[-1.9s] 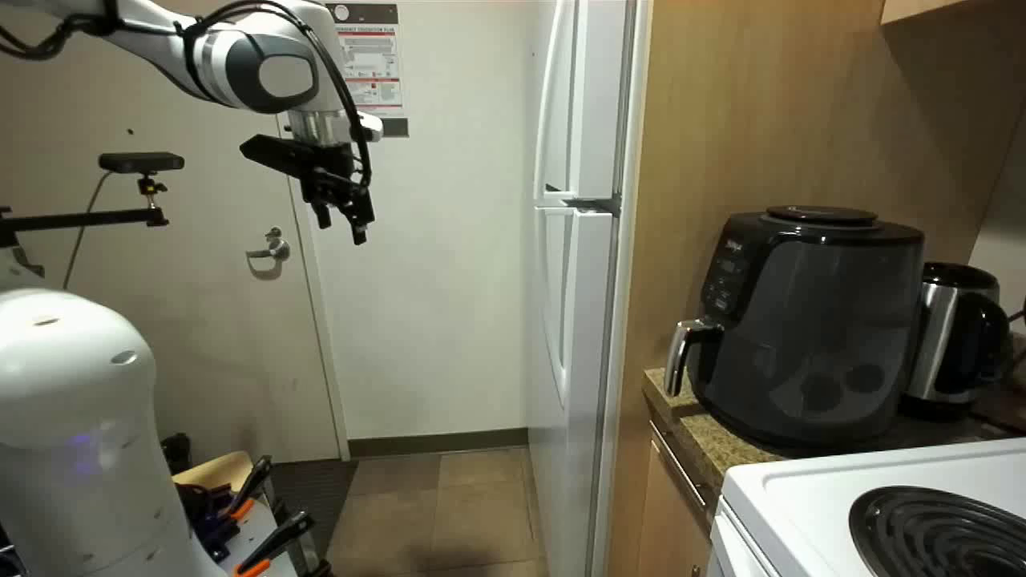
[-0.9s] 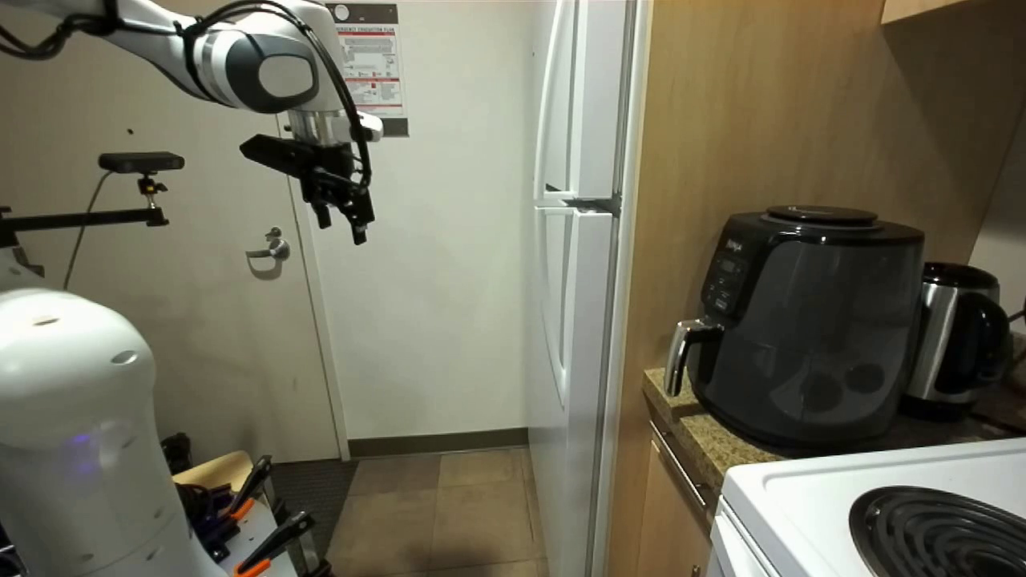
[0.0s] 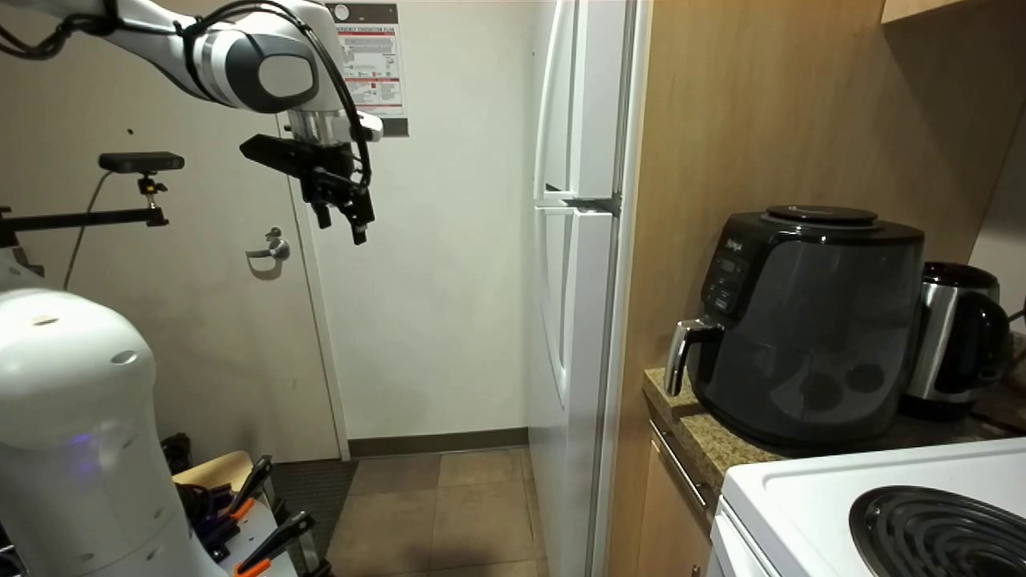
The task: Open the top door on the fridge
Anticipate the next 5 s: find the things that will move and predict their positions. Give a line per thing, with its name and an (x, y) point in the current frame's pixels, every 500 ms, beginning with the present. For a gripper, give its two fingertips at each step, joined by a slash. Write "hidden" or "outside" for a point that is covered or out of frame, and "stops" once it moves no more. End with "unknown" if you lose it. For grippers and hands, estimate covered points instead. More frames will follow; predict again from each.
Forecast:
gripper: (360, 243)/(328, 229) (360, 243)/(328, 229) (360, 243)/(328, 229) (391, 218)/(360, 205) (439, 193)/(407, 185) (489, 176)/(455, 177) (524, 155)/(489, 162) (530, 146)/(496, 158) (531, 157)/(495, 158) (555, 149)/(513, 145) (552, 139)/(509, 131)

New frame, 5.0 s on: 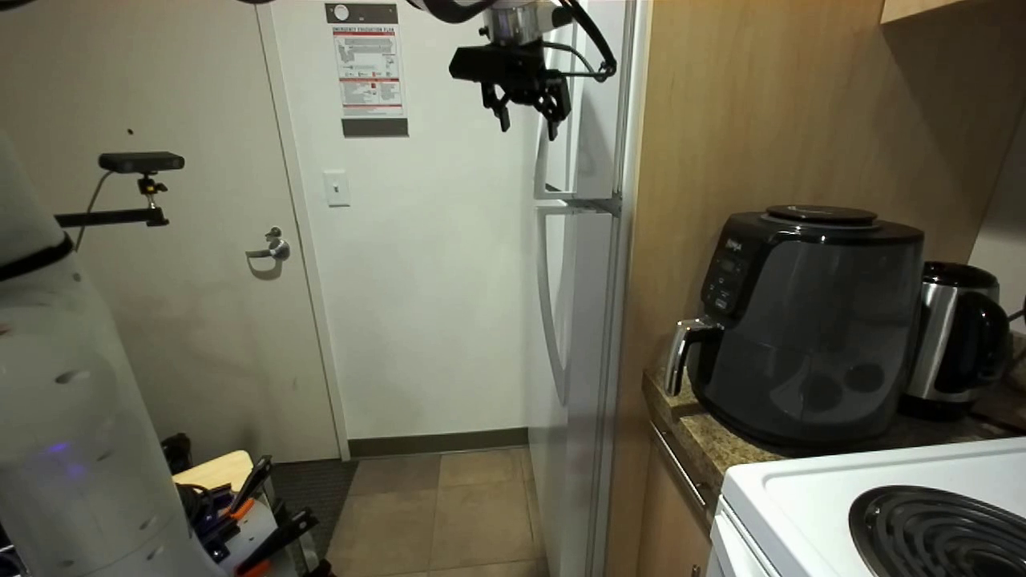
white freezer door: (572, 96) (572, 96) (572, 96) (572, 96) (572, 96) (572, 96) (570, 96) (541, 94) (507, 91) (501, 91) (495, 91)
gripper: (552, 139)/(509, 131) (548, 122)/(503, 118) (551, 113)/(505, 113) (552, 127)/(507, 126) (555, 128)/(510, 127) (551, 129)/(506, 125) (548, 129)/(504, 126) (499, 131)/(454, 125) (436, 130)/(392, 128) (431, 131)/(387, 132) (420, 131)/(378, 135)

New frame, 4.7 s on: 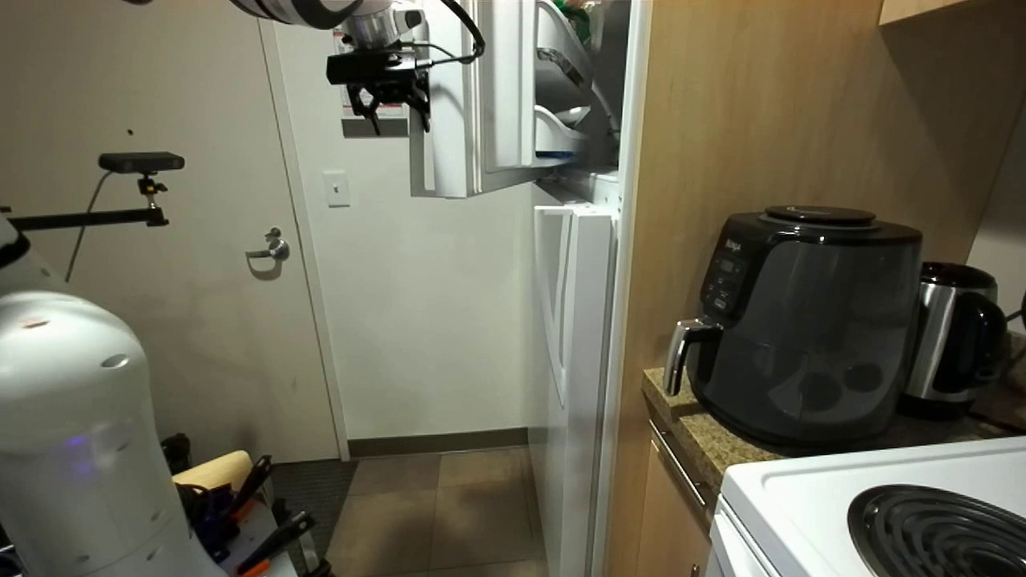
white freezer door: (499, 91) (493, 91) (487, 91) (479, 91) (468, 91) (456, 91) (460, 91) (465, 91) (470, 91) stops
gripper: (426, 131)/(383, 134) (417, 130)/(375, 136) (411, 129)/(372, 136) (401, 127)/(365, 138) (381, 125)/(347, 140) (357, 126)/(323, 139) (363, 126)/(325, 136) (372, 127)/(330, 135) (376, 127)/(334, 135) (383, 127)/(340, 135) (390, 127)/(346, 136)

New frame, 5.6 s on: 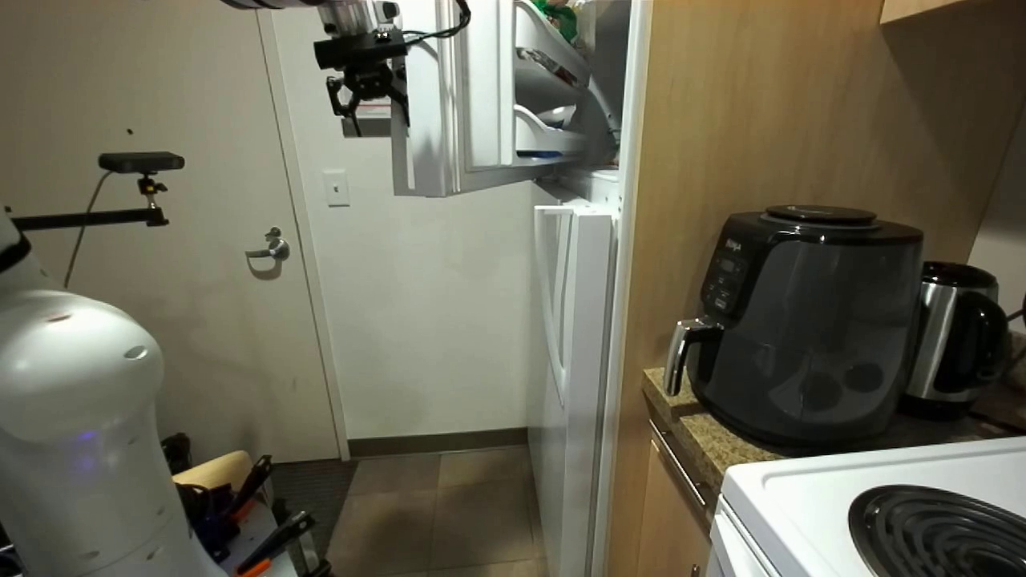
white freezer door: (489, 91) (482, 91) (475, 91) (470, 91) stops
gripper: (408, 126)/(363, 135) (406, 127)/(362, 136) (385, 127)/(342, 138) (376, 127)/(334, 140) (297, 126)/(243, 129) (145, 65)/(66, 68) outside/(53, 10) (288, 85)/(245, 99) (403, 142)/(372, 146) (475, 145)/(444, 146) (493, 143)/(460, 144)

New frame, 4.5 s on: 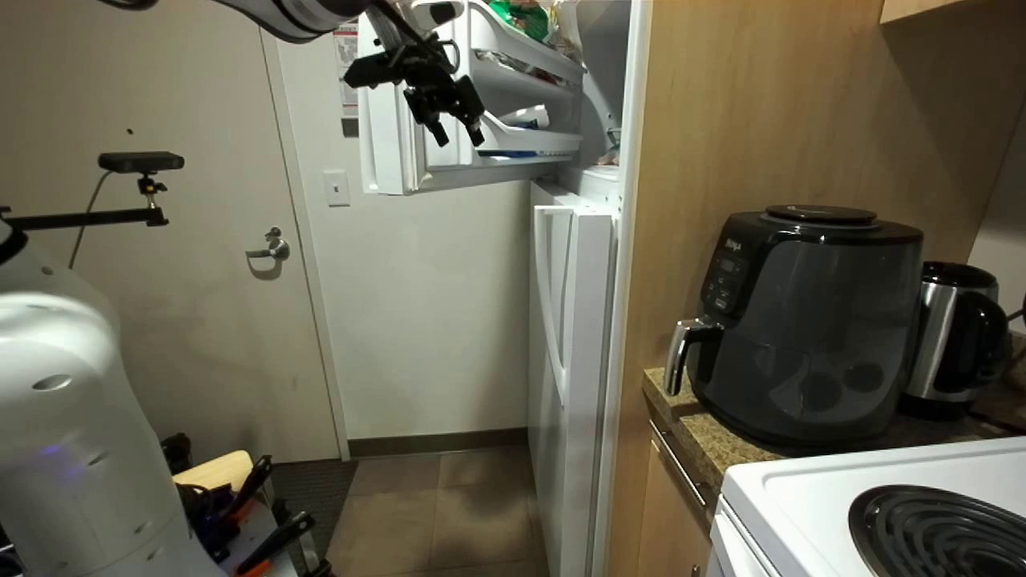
white freezer door: (468, 91) (464, 91) (453, 91) (441, 91) (433, 91) (427, 91) (423, 91) stops
gripper: (478, 145)/(447, 146) (493, 143)/(459, 144) (463, 146)/(429, 147) (425, 149)/(391, 147) (401, 143)/(366, 142) (373, 138)/(336, 136) (340, 132)/(301, 131) (328, 107)/(288, 107) (320, 115)/(278, 112) (333, 128)/(290, 122) (332, 129)/(289, 123)

